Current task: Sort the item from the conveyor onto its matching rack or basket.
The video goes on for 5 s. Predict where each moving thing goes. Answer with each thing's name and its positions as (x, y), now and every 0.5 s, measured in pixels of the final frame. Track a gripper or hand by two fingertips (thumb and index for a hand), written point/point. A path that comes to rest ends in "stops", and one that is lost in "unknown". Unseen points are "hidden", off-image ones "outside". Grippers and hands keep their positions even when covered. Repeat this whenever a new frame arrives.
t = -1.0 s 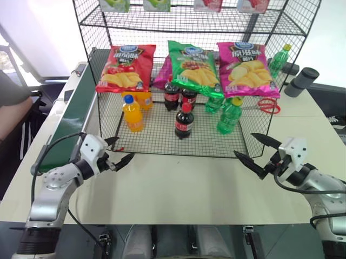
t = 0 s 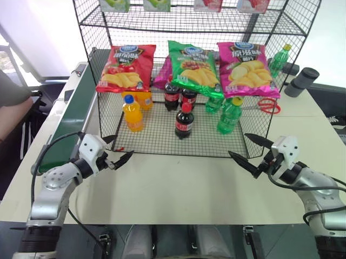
cola bottle with red cap: (184, 122) (184, 122) (184, 122) (176, 127) (95, 78) (70, 43) (90, 44) (85, 54) (79, 65) (72, 78) (63, 91)
left gripper: (118, 135)/(134, 151) (116, 136)/(132, 151) (114, 136)/(130, 150) (112, 138)/(130, 151) (97, 130)/(117, 140) (67, 124)/(92, 128) (46, 131)/(73, 129) (48, 131)/(75, 130) stops
right gripper: (228, 151)/(244, 134) (222, 150)/(238, 132) (222, 150)/(238, 133) (221, 151)/(237, 134) (214, 152)/(229, 135) (203, 154)/(217, 135) (178, 162)/(188, 137) (179, 162)/(189, 137) (179, 161)/(188, 137) stops
human hand: outside outside (183, 103)/(199, 107) (174, 114)/(181, 119) (84, 58)/(91, 61) (53, 23)/(62, 26) (83, 23)/(92, 25) outside outside outside outside

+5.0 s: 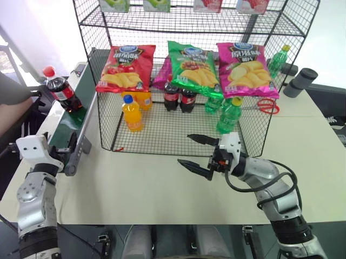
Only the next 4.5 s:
cola bottle with red cap: (63, 91) (52, 111) (42, 131) (37, 103) (144, 138) (174, 148) (178, 148) (181, 147) (188, 126) (184, 119)
left gripper: (48, 132)/(75, 132) (37, 133)/(67, 130) (39, 134)/(63, 130) (36, 110)/(61, 106) (142, 140)/(156, 154) (172, 146)/(181, 166) (177, 146)/(185, 167) (178, 145)/(187, 167) (139, 135)/(155, 150) (137, 139)/(154, 154)
right gripper: (177, 159)/(187, 136) (175, 162)/(184, 138) (173, 165)/(182, 140) (175, 163)/(184, 139) (176, 160)/(186, 138) (175, 158)/(185, 138) (175, 156)/(185, 137) (176, 153)/(185, 136) (181, 131)/(193, 121) (176, 125)/(189, 115)

